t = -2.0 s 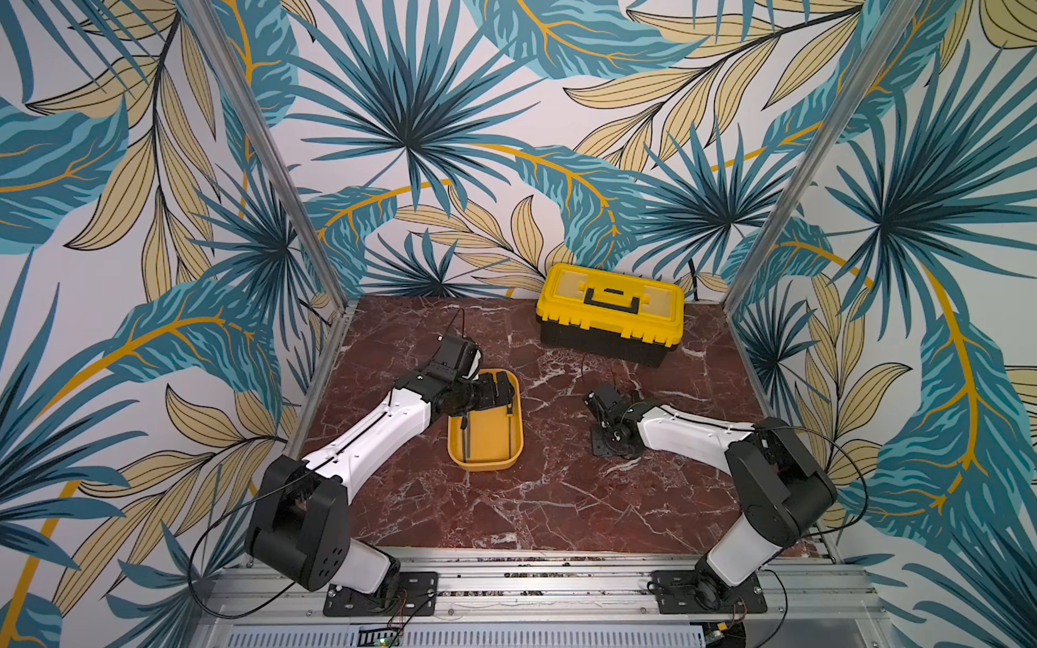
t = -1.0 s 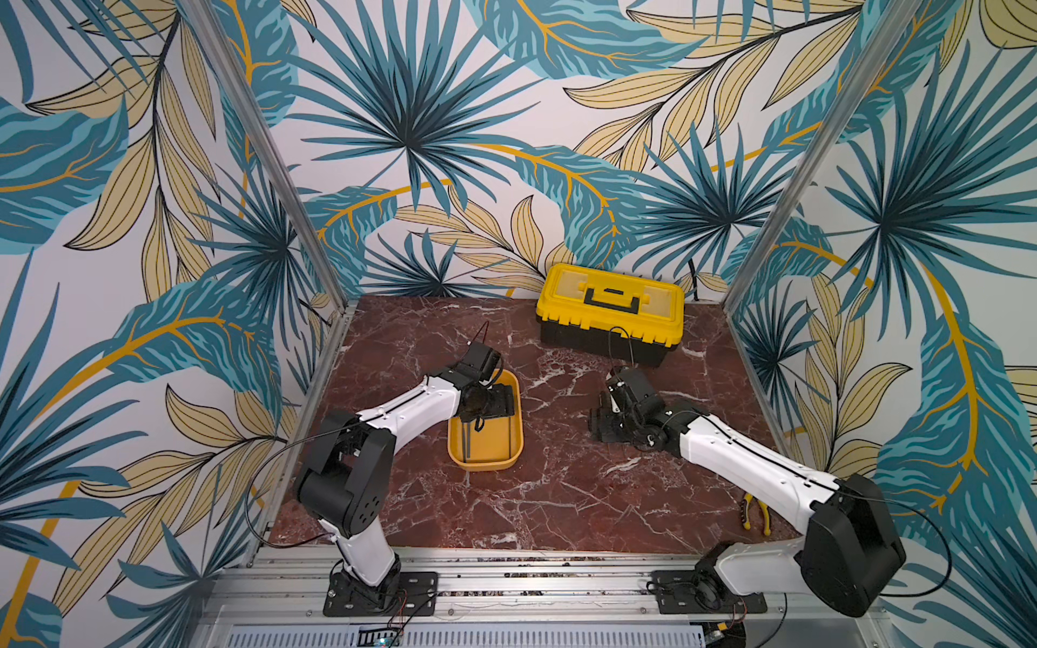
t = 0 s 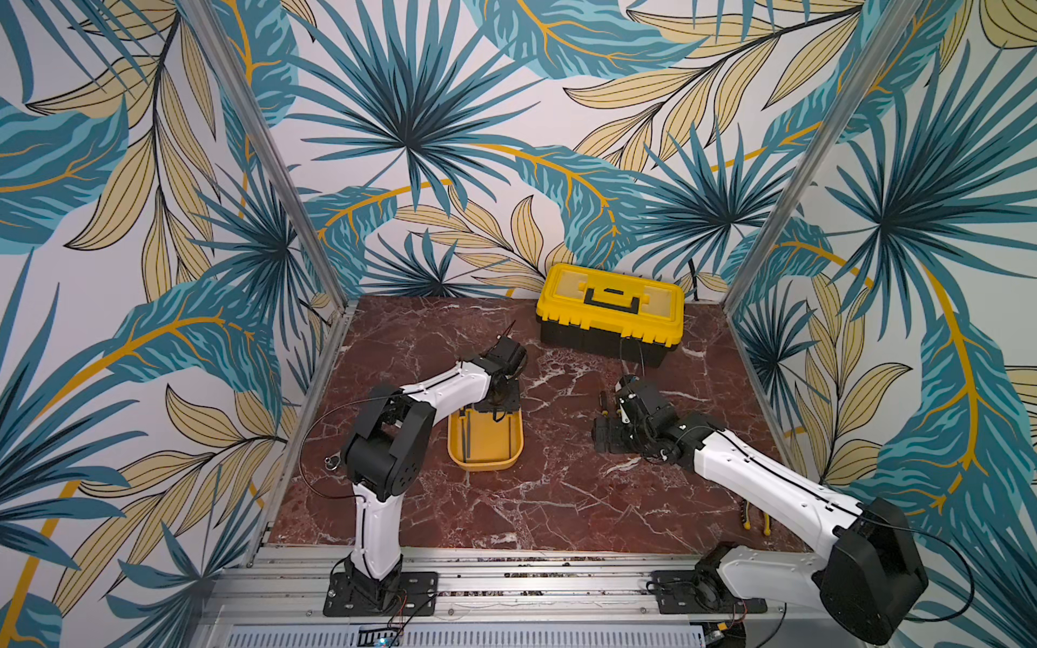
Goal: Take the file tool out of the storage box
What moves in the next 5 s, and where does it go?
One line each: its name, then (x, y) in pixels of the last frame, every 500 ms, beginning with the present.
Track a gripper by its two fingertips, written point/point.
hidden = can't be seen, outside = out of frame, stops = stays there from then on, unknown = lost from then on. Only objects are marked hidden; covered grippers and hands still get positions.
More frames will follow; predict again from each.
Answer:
left gripper: (504, 410)/(517, 403) (504, 408)/(517, 403) (504, 407)/(517, 402) (502, 403)/(515, 399) (501, 403)/(514, 399) (502, 405)/(514, 400) (502, 406)/(511, 403) (501, 407)/(507, 403) (497, 400)/(504, 397) (510, 386)/(512, 379) (518, 382)/(520, 377)
right gripper: (593, 447)/(593, 424) (595, 452)/(595, 429) (595, 452)/(595, 430) (596, 454)/(596, 431) (596, 454)/(596, 431) (596, 454)/(596, 431) (596, 454)/(596, 431) (596, 454)/(596, 431) (587, 457)/(587, 437) (554, 439)/(553, 426) (528, 431)/(528, 420)

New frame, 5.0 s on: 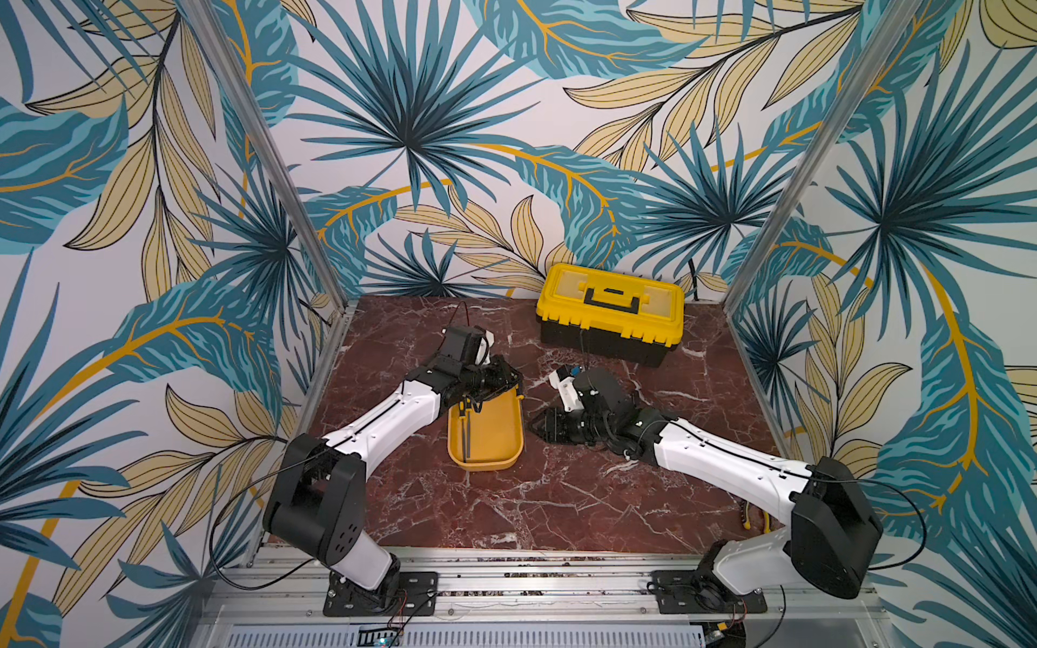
file with black and yellow handle: (522, 415) (523, 415) (523, 415) (533, 412) hidden hidden hidden hidden hidden (590, 420) (590, 420)
left gripper: (518, 382)/(520, 377) (520, 382)/(522, 377) (520, 382)/(522, 377) (526, 379)/(520, 362) (516, 381)/(511, 361) (509, 391)/(506, 373) (506, 394)/(504, 376) (500, 397)/(498, 378) (494, 401)/(495, 383) (487, 403)/(497, 393) (482, 401)/(496, 396)
right gripper: (528, 431)/(528, 420) (520, 433)/(522, 426) (523, 433)/(525, 428) (534, 431)/(536, 426) (570, 449)/(574, 446) (583, 450)/(587, 447) (585, 450)/(591, 447) (583, 450)/(594, 447) (579, 447)/(592, 442) (574, 439)/(576, 425) (571, 441)/(569, 424)

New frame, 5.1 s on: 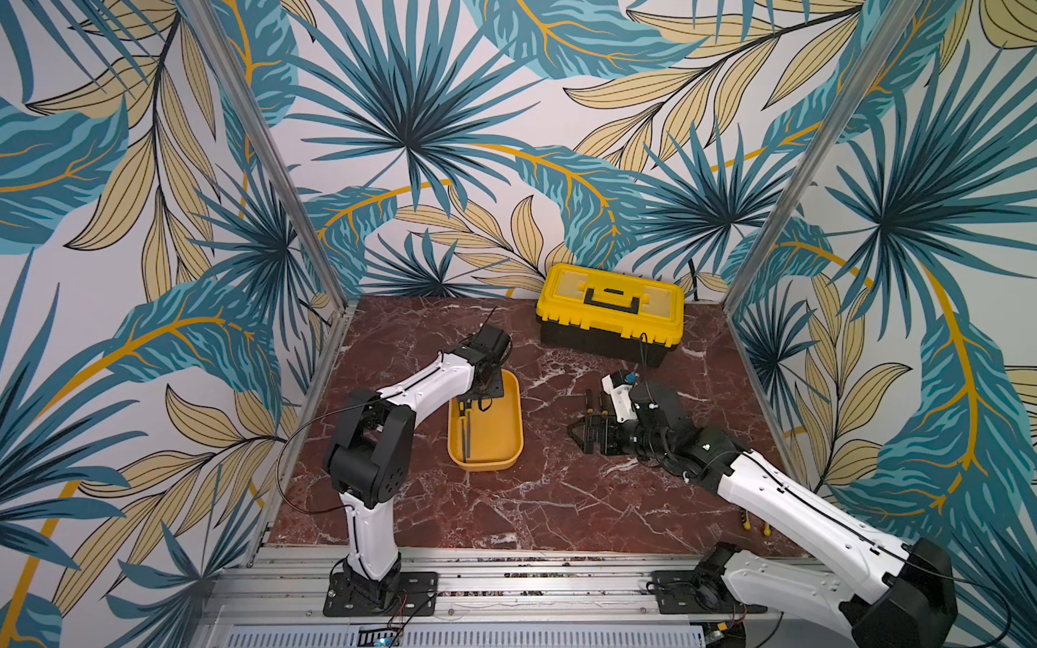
file with black and yellow handle: (468, 429) (468, 429) (468, 429) (473, 428) (481, 425) (493, 418) (507, 415) (511, 415) (512, 415) (512, 415) (529, 411)
left gripper: (481, 400)/(496, 395) (475, 399)/(489, 395) (470, 399)/(484, 395) (472, 399)/(482, 396) (477, 400)/(484, 398) (489, 392)/(494, 389) (503, 384)/(507, 377) (508, 384)/(510, 377) (509, 384)/(511, 377) (509, 384)/(512, 377) (517, 378)/(515, 361)
right gripper: (570, 442)/(569, 426) (574, 452)/(570, 436) (575, 455)/(572, 437) (578, 458)/(575, 440) (581, 461)/(578, 442) (564, 455)/(561, 438) (529, 442)/(528, 429) (519, 440)/(518, 431) (514, 444)/(514, 438) (515, 444)/(515, 439) (530, 441)/(532, 436)

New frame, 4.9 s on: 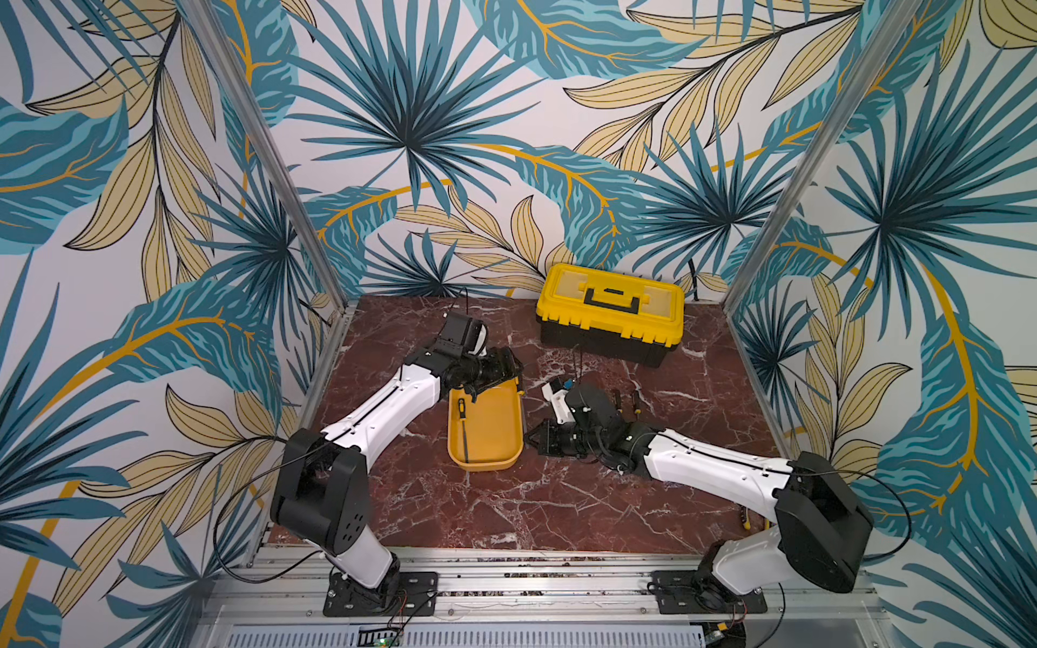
file with black and yellow handle: (522, 411) (557, 408) hidden hidden hidden hidden hidden (575, 420) (575, 420) (575, 420) hidden
left gripper: (518, 377)/(517, 361) (512, 379)/(509, 360) (508, 382)/(504, 363) (506, 389)/(502, 369) (504, 395)/(501, 376) (499, 404)/(501, 388) (484, 411)/(495, 401) (469, 415)/(487, 410) (461, 412)/(477, 407) (471, 410)/(479, 407) (482, 404)/(488, 400)
right gripper: (523, 439)/(525, 434) (554, 447)/(558, 443) (569, 452)/(574, 449) (570, 455)/(575, 452) (568, 456)/(578, 453) (566, 457)/(580, 454) (567, 459)/(581, 455) (567, 459)/(582, 453) (575, 446)/(574, 426) (583, 450)/(580, 427) (566, 447)/(564, 428)

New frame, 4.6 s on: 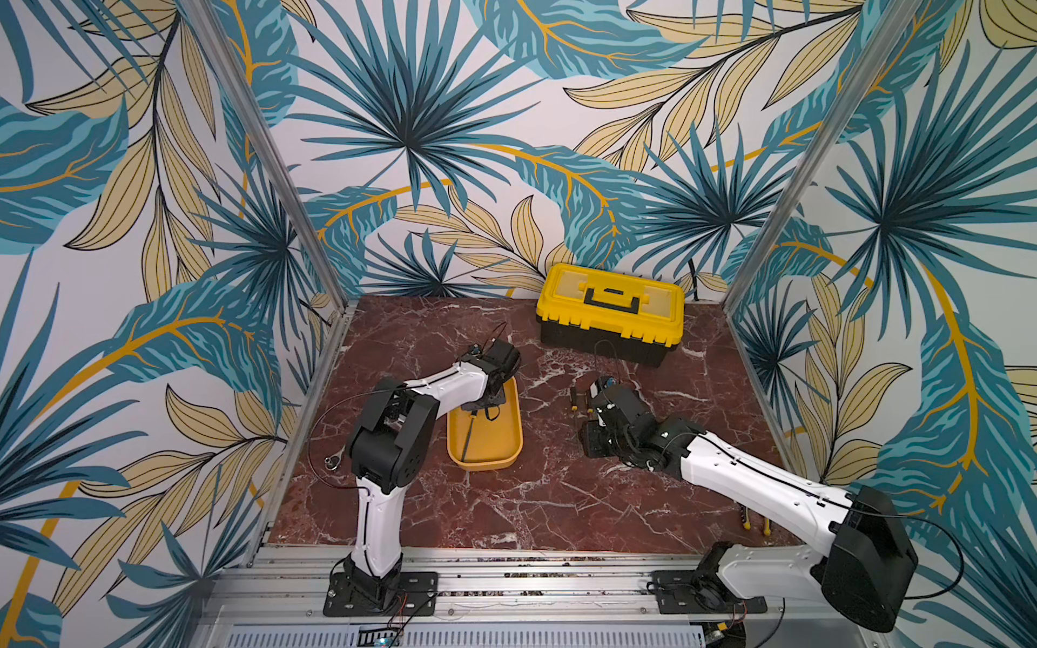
file with black and yellow handle: (470, 429) (483, 426) (497, 424) (512, 423) (514, 421) (517, 421) (535, 416) (561, 407) hidden hidden hidden
left gripper: (473, 410)/(480, 407) (485, 403)/(490, 398) (496, 396)/(500, 389) (509, 390)/(510, 384) (510, 389)/(514, 382) (514, 386)/(514, 374) (514, 382)/(510, 363) (502, 384)/(498, 363) (487, 399)/(489, 378) stops
right gripper: (583, 450)/(580, 428) (562, 446)/(559, 428) (540, 442)/(539, 428) (517, 436)/(517, 426) (514, 438)/(515, 432) (518, 439)/(519, 434) (534, 437)/(536, 433) (557, 436)/(562, 433) (557, 443)/(563, 440) stops

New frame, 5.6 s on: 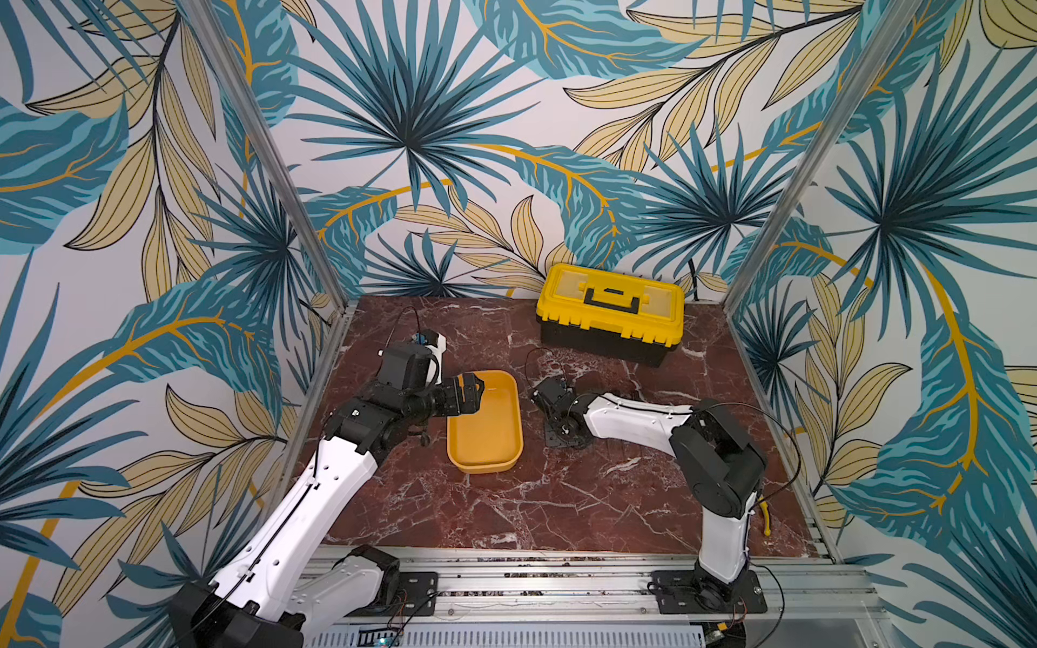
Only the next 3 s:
left gripper: (480, 405)/(481, 382) (473, 410)/(474, 386) (467, 415)/(466, 389) (460, 421)/(458, 393) (450, 426)/(448, 401) (438, 428)/(436, 403) (431, 424)/(429, 399)
right gripper: (553, 446)/(567, 442) (587, 436)/(597, 426) (621, 427)/(626, 410) (649, 418)/(651, 395) stops

